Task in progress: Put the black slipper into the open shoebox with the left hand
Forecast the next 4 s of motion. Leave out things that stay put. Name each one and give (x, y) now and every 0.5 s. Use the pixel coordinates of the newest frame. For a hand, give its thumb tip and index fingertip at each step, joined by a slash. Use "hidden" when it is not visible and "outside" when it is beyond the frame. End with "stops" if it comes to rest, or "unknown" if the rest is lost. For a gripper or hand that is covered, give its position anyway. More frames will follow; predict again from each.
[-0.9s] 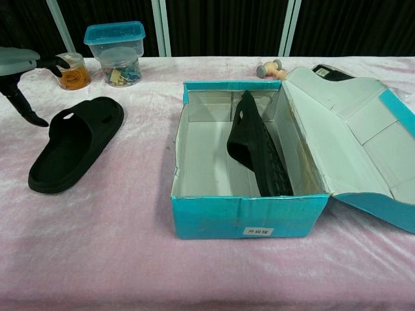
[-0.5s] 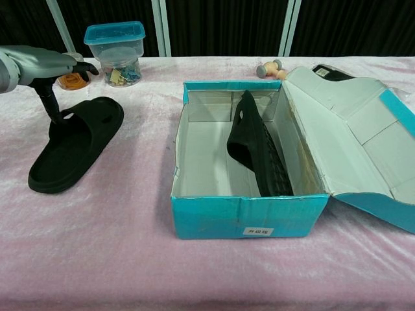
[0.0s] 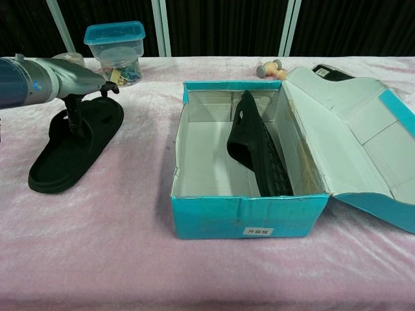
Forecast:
black slipper: (76, 144) (83, 149) (92, 139) (122, 102) (211, 91) (224, 104) (221, 134) (213, 158) (210, 159)
black slipper: (259, 149) (259, 149) (259, 149) (259, 149) (259, 149) (259, 150) (260, 154) (255, 160) (252, 159)
five-fingered robot hand: (80, 135)/(117, 92) (92, 130)/(125, 92) (100, 116)/(124, 75) (122, 79)/(133, 26) (205, 63)/(206, 2) (216, 82)/(224, 6) (212, 121)/(232, 38) (203, 143)/(230, 67) (194, 142)/(220, 63)

